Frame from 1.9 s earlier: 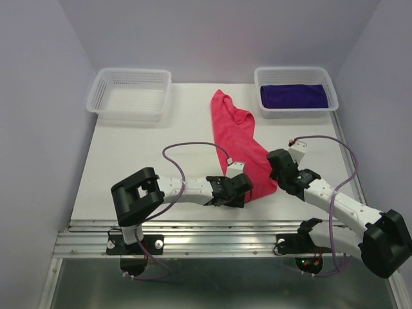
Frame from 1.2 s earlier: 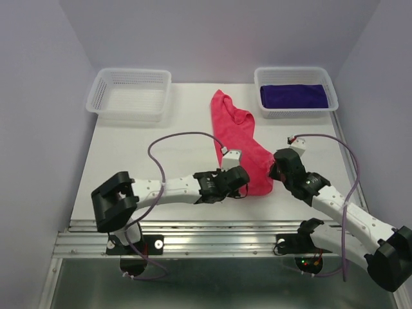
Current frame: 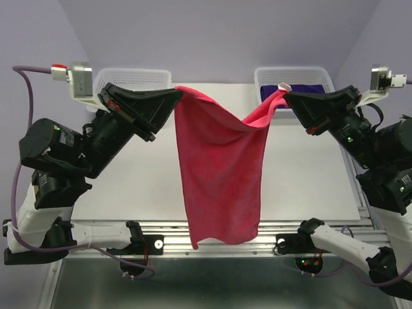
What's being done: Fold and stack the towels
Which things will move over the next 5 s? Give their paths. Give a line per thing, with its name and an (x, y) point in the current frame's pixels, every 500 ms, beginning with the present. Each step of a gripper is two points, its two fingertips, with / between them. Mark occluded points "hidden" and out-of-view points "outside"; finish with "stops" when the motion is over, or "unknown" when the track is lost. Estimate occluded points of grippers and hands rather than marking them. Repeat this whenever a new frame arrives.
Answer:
pink towel: (222, 165) (222, 160) (220, 148) (219, 142) (219, 150) (220, 161) (221, 165) (221, 167) (220, 168) stops
robot's left gripper: (187, 90)/(187, 90) (182, 88)/(182, 88) (180, 73)/(180, 73) (182, 79)/(182, 79) (181, 97)/(181, 97) (184, 123)/(184, 123) (184, 144)/(184, 144) (186, 166)/(186, 166) (186, 172)/(186, 172) (186, 183)/(186, 183) (186, 193)/(186, 193)
robot's right gripper: (286, 88)/(286, 88) (259, 95)/(259, 95) (252, 86)/(252, 86) (245, 81)/(245, 81) (247, 95)/(247, 95) (250, 120)/(250, 120) (253, 140)/(253, 140) (253, 156)/(253, 156) (253, 167)/(253, 167) (252, 174)/(252, 174) (254, 189)/(254, 189)

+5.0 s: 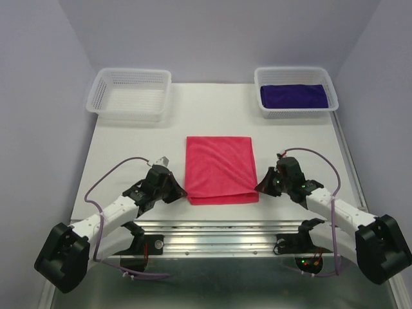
pink towel: (221, 171) (221, 171) (221, 171) (221, 171) (221, 171) (223, 169) (223, 169) (224, 175) (225, 180) (225, 184) (224, 185)
robot's left gripper: (186, 193)/(186, 193) (183, 199)/(192, 196) (181, 161)/(199, 155) (177, 147)/(193, 142) (186, 142)/(191, 141) (192, 140)/(192, 140) (192, 141)/(192, 141) (192, 152)/(192, 152) (192, 172)/(192, 172) (188, 183)/(188, 183) (183, 197)/(192, 192)
robot's right gripper: (254, 189)/(254, 189) (256, 191)/(263, 193) (244, 159)/(263, 163) (240, 139)/(258, 141) (249, 140)/(256, 140) (249, 137)/(249, 137) (248, 135)/(248, 135) (248, 146)/(248, 146) (253, 161)/(253, 161) (255, 173)/(255, 173) (252, 188)/(263, 191)

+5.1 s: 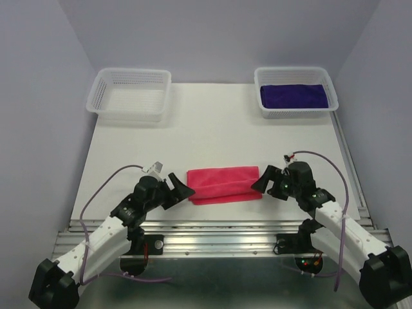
pink towel: (224, 185) (224, 185) (224, 185) (224, 186) (225, 187) (225, 187) (224, 187) (214, 173) (217, 141) (232, 121) (247, 102)
robot's left gripper: (181, 198)/(193, 191) (177, 187)/(192, 180) (176, 185)/(191, 178) (173, 184)/(189, 176) (171, 185)/(188, 177) (170, 183)/(188, 176) (170, 183)/(187, 176) (168, 178)/(185, 170) (164, 178)/(182, 170) (163, 175)/(180, 167) (164, 174)/(182, 165)
robot's right gripper: (251, 187)/(265, 191) (246, 170)/(262, 175) (229, 180)/(245, 181) (233, 200)/(249, 199) (241, 196)/(259, 198) (246, 183)/(265, 185) (249, 183)/(255, 184) (236, 161)/(237, 161) (234, 124)/(235, 123) (254, 90)/(255, 90) (266, 82)/(267, 81)

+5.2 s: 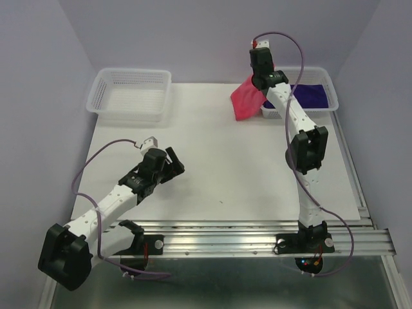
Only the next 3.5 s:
pink towel: (252, 95) (265, 86) (274, 83) (280, 85) (287, 91) (290, 93) stops
robot's left gripper: (164, 174)/(182, 166) (167, 172)/(185, 164) (171, 166)/(189, 158) (171, 163)/(190, 156) (173, 161)/(191, 154) (173, 161)/(191, 154) (171, 154)/(189, 147) (153, 154)/(171, 145)
robot's right gripper: (270, 77)/(271, 77) (287, 67)/(288, 67) (302, 63)/(303, 63) (306, 73)/(307, 73) (313, 79)/(314, 79) (310, 83)/(320, 83) (305, 82)/(326, 86) (294, 128)/(313, 139)

